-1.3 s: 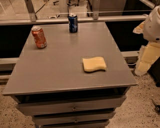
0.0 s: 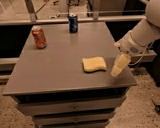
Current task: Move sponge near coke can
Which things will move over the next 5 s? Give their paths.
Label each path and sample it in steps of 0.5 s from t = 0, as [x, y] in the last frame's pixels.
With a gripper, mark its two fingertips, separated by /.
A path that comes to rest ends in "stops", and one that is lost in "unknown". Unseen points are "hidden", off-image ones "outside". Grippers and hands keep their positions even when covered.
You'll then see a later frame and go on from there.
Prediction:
yellow sponge: [94, 64] [94, 64] [94, 63] [93, 57] [92, 51] [82, 47] [72, 42] [66, 40] [59, 38] [55, 38] [56, 43]
robot gripper with yellow fingers: [114, 75]/[115, 45] [104, 74]/[106, 50] [96, 69]/[96, 56] [95, 62]/[96, 51] [94, 56]/[95, 46] [84, 51]/[85, 42] [74, 46]/[76, 38] [67, 44]/[69, 36] [60, 41]/[62, 34] [55, 42]/[58, 32] [52, 47]/[58, 29]

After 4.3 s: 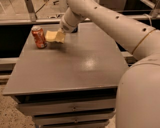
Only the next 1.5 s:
yellow sponge: [55, 37] [56, 42] [56, 43] [56, 43]
robot gripper with yellow fingers: [56, 41]/[58, 34] [53, 45]/[58, 30] [54, 49]/[60, 29] [55, 50]/[62, 29]

